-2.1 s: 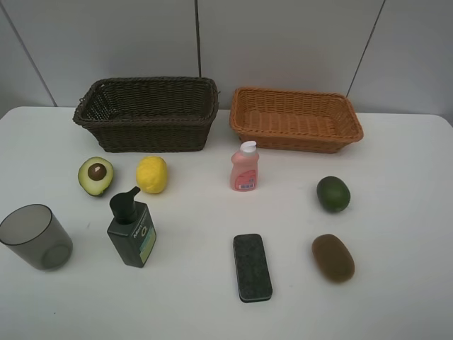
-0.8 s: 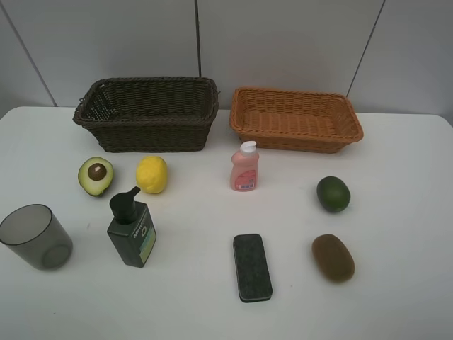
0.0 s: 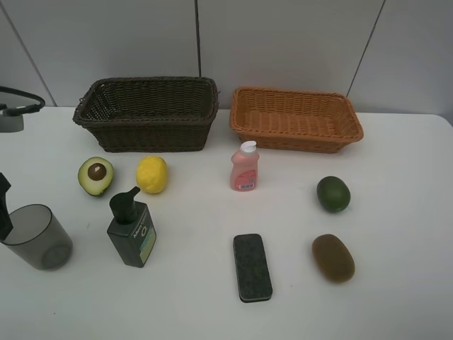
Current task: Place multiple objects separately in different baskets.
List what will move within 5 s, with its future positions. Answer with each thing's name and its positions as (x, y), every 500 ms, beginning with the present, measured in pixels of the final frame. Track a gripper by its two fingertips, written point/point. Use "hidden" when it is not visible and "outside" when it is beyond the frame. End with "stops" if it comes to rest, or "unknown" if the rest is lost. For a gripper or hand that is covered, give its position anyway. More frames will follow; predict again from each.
translucent grey cup: (37, 237) (37, 237) (37, 237) (37, 237) (37, 237) (37, 237) (35, 226) (47, 159) (93, 61) (122, 85) (147, 107)
left gripper: (0, 244)/(4, 239) (0, 238)/(30, 233) (0, 228)/(39, 223) (1, 225)/(46, 220) (4, 235)/(51, 230) (6, 246)/(56, 241) (7, 241)/(59, 236) (22, 172)/(71, 166) (79, 75)/(115, 66) (95, 81)/(129, 72) (84, 61)/(124, 52)

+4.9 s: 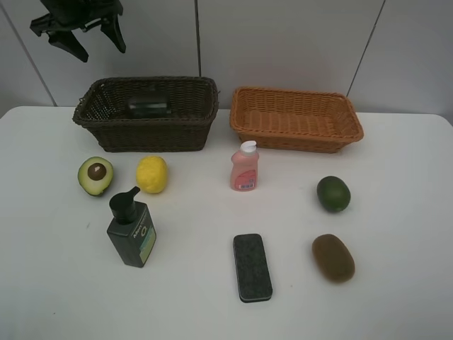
translucent grey cup: (149, 105) (140, 121) (142, 118) (142, 117) (142, 118) (142, 118) (143, 115) (142, 118) (143, 116) hidden hidden
dark green pump bottle: (132, 229) (132, 229) (132, 229) (132, 229) (132, 229) (128, 225) (167, 86) (185, 90) (189, 92) (177, 98) (162, 106)
left gripper: (86, 62)/(124, 52) (75, 59)/(124, 50) (54, 193)/(119, 200) (79, 215)/(137, 226) (102, 234)/(151, 249) (113, 228)/(137, 238) (154, 86)/(180, 92) (174, 91)/(195, 95) (170, 93)/(202, 98) (140, 117)/(184, 121) (104, 149)/(158, 150)

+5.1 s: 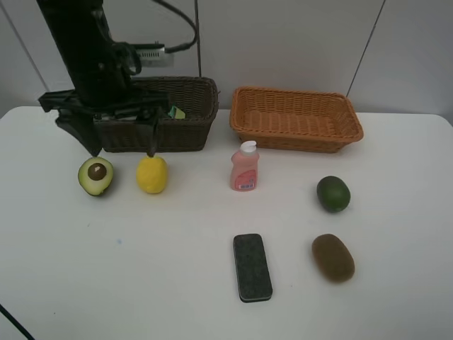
yellow lemon: (151, 174) (151, 174) (151, 174) (153, 164) (188, 113) (257, 95) (261, 120) (268, 113) stops
left gripper: (96, 157)/(151, 157) (116, 182)/(163, 182) (128, 183)/(171, 184) (136, 173)/(168, 175) (170, 120)/(202, 123) (240, 96)/(271, 100) (236, 106)/(272, 112) (215, 100)/(256, 107) (120, 96)/(170, 102) (49, 156)/(101, 153) (61, 175)/(109, 170)

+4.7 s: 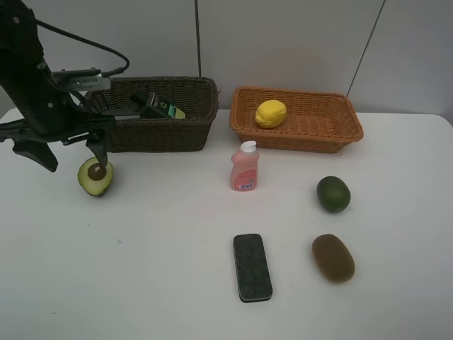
avocado half: (96, 176) (96, 176) (96, 176) (96, 178) (93, 134) (213, 80) (256, 97) (258, 117) (264, 125) stops
left gripper: (53, 171)/(104, 167) (67, 178)/(113, 172) (77, 183)/(120, 175) (80, 188)/(116, 183) (78, 148)/(114, 141) (199, 86)/(233, 82) (244, 101)/(271, 98) (241, 100)/(275, 97) (191, 75)/(234, 73) (113, 42)/(162, 49) (0, 89)/(13, 92)

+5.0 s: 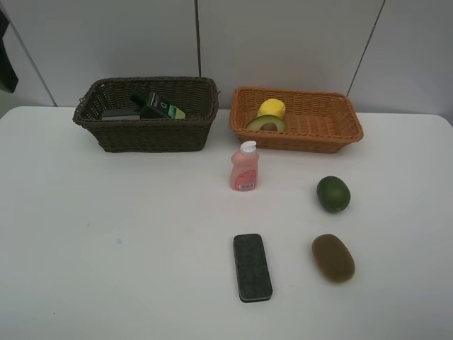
dark green lime: (333, 194) (333, 194) (333, 194) (333, 194) (333, 194) (333, 194) (333, 194) (333, 194) (333, 194) (333, 194) (335, 121)
right gripper: outside outside outside outside outside outside (407, 182)/(452, 182) (352, 188)/(398, 184) (321, 196)/(363, 190) (316, 205)/(349, 198) (316, 130)/(351, 126)

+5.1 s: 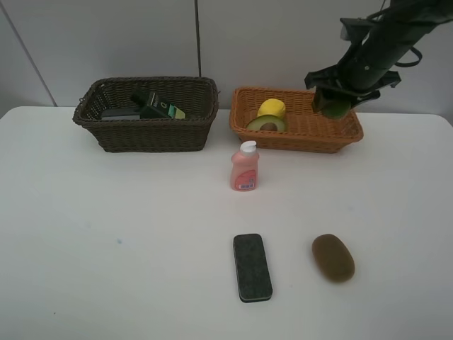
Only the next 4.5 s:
dark green lime: (335, 103) (305, 121) (289, 110) stops
brown kiwi: (333, 258) (333, 258) (333, 258) (333, 258) (333, 258) (333, 258) (333, 258) (336, 259) (341, 251) (340, 137)
right gripper: (316, 111)/(351, 108) (294, 112)/(328, 110) (306, 107)/(345, 106) (335, 124)/(384, 123) (345, 238)/(399, 226) (330, 258)/(381, 248) (316, 267)/(363, 258) (315, 269)/(358, 259) (322, 262)/(359, 251) (324, 147)/(357, 140)

